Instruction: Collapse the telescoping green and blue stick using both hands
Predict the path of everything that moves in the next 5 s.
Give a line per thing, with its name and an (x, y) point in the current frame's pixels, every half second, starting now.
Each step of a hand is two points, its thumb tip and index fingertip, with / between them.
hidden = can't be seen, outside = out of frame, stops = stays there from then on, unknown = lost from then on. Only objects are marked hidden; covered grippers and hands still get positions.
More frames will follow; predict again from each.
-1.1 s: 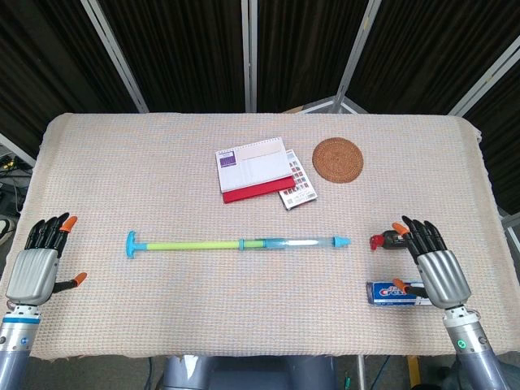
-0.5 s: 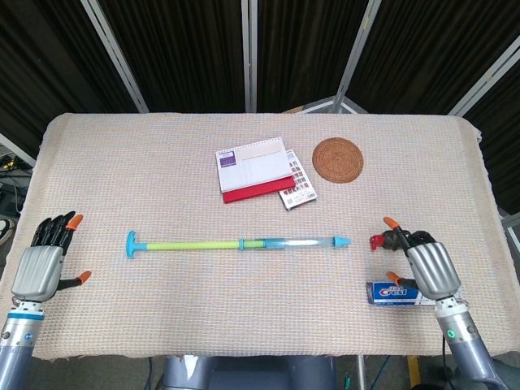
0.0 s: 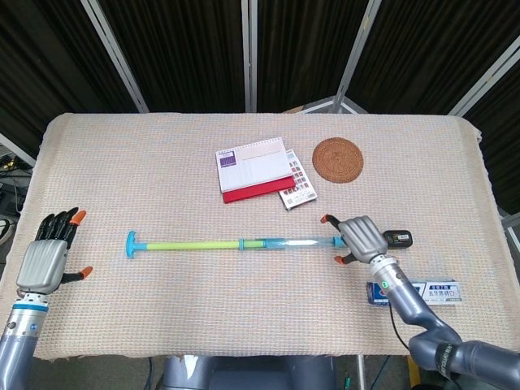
green and blue telescoping stick: (238, 244) (238, 244) (239, 245) (240, 243) (241, 244) (240, 245) (239, 245) (240, 244) (247, 243) stops
left hand: (92, 267)/(85, 211) (92, 266)/(85, 210) (93, 266)/(86, 210) (110, 252)/(111, 211) (141, 243)/(145, 230) (147, 250)/(150, 239) (145, 250)/(147, 240) (149, 247)/(151, 238) (167, 245)/(169, 236) (183, 247)/(186, 238) (179, 249)/(180, 229)
right hand: (335, 258)/(322, 221) (310, 253)/(301, 230) (306, 249)/(302, 237) (307, 249)/(304, 238) (309, 250)/(305, 238) (308, 250)/(304, 240) (306, 251)/(302, 241) (303, 252)/(299, 241) (292, 251)/(288, 239) (284, 253)/(279, 240) (291, 252)/(283, 228)

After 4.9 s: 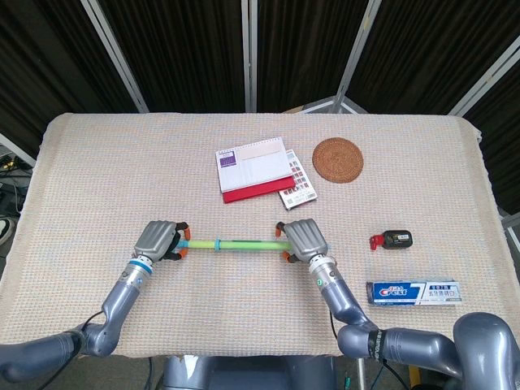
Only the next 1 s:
left hand: (186, 249)/(188, 239) (149, 246)/(145, 191) (92, 275)/(76, 217)
right hand: (284, 253)/(278, 236) (318, 250)/(303, 199) (400, 266)/(396, 211)

